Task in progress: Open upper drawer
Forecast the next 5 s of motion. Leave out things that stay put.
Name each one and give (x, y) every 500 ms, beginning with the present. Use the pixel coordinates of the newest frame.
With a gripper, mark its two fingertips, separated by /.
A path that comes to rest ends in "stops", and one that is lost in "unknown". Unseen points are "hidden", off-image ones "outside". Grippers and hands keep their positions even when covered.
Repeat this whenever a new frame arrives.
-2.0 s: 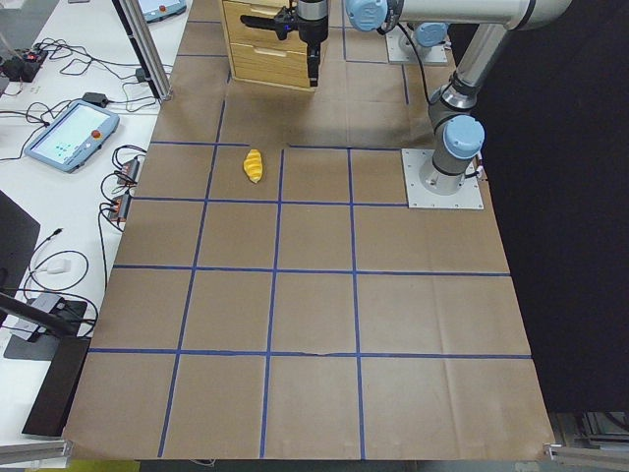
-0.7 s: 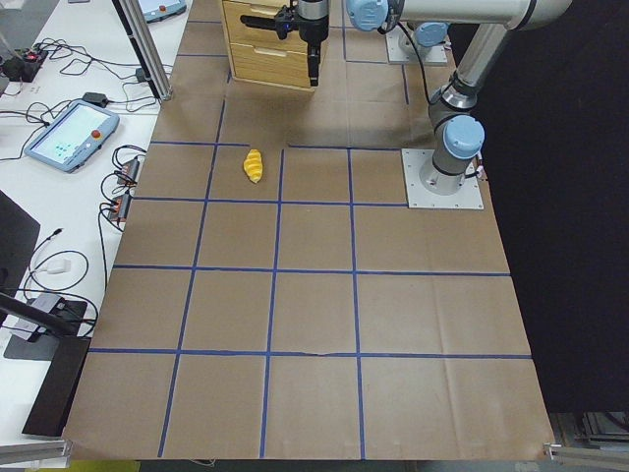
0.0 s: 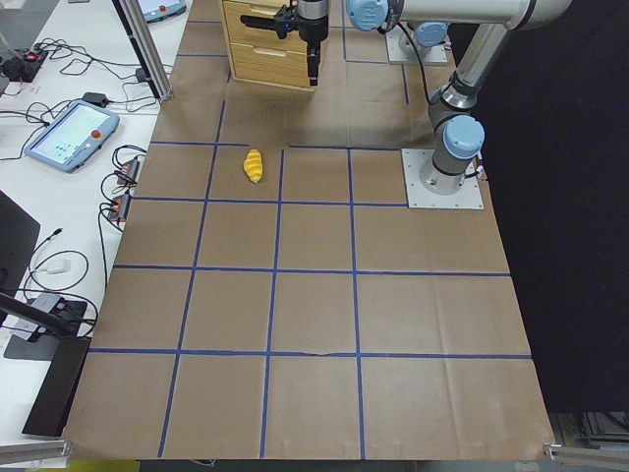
black robot gripper: (313, 86)/(313, 82) (313, 85)/(313, 81) (308, 85)/(308, 82) (289, 78)/(290, 74) (276, 67)/(278, 65) (265, 51)/(268, 50) (260, 43)/(263, 43) (261, 43)/(264, 43) stops

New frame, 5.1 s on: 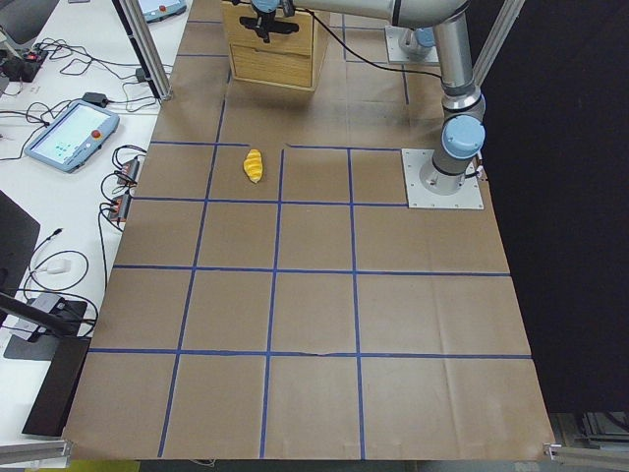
wooden drawer with black handle: (269, 25) (269, 26) (268, 28) (267, 31) (266, 35) (264, 38) stops
black robot gripper: (265, 42)/(268, 42) (266, 42)/(269, 42) (267, 41)/(270, 41) (266, 44)/(269, 44) (264, 48)/(267, 48) (262, 51)/(265, 51) (260, 55)/(263, 55) stops

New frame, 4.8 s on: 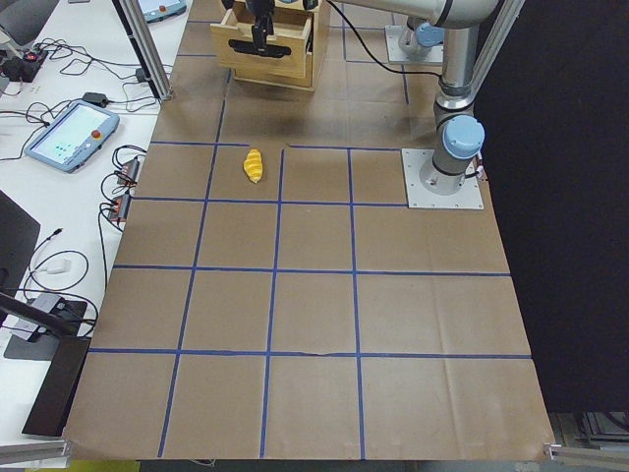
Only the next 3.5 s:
black robot gripper: (259, 52)/(262, 51) (263, 67)/(266, 66) (281, 80)/(282, 77) (300, 91)/(300, 87) stops

